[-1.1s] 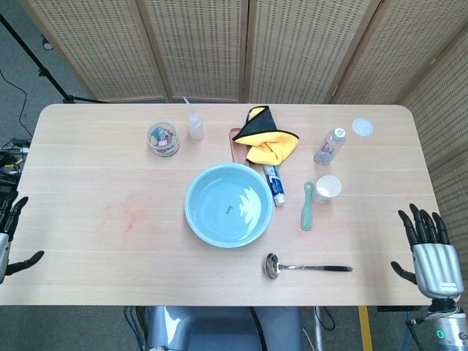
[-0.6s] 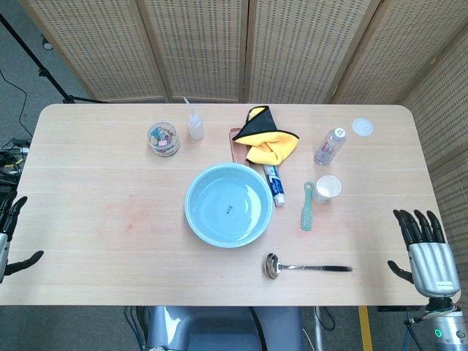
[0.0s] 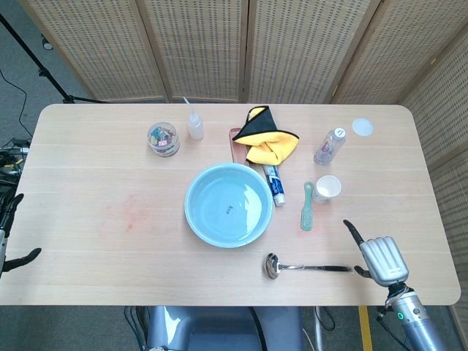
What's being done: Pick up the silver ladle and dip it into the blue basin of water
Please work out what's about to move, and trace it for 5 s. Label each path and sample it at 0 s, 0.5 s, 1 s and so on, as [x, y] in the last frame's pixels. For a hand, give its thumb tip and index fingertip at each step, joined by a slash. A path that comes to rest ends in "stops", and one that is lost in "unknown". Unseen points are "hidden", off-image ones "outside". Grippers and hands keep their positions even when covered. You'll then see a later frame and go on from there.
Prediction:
right robot hand: [355, 268]/[344, 221] [340, 276]/[332, 246] [331, 278]/[325, 255] [325, 277]/[321, 257] [325, 272]/[322, 258] [325, 271]/[323, 260] [323, 272]/[321, 262] [321, 271]/[320, 263] [320, 268]/[319, 263] [321, 268]/[320, 263] [323, 266]/[322, 262]

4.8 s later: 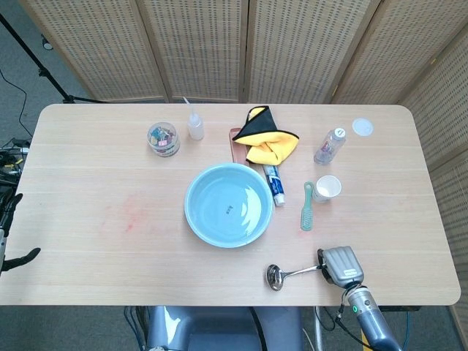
silver ladle: [306, 270] [306, 263] [297, 251] [269, 230] [247, 205] [256, 187] [262, 183] [265, 183] [265, 187] [263, 203] [270, 203]
right robot hand: [322, 268]/[322, 264] [323, 262]/[322, 259] [314, 250]/[313, 246] [286, 226]/[284, 221] [260, 204]/[258, 196] [262, 188]/[261, 181] [265, 184]/[264, 177] [266, 184]/[265, 177] [265, 189]/[263, 182] [265, 203]/[264, 197] [274, 204]/[273, 197]

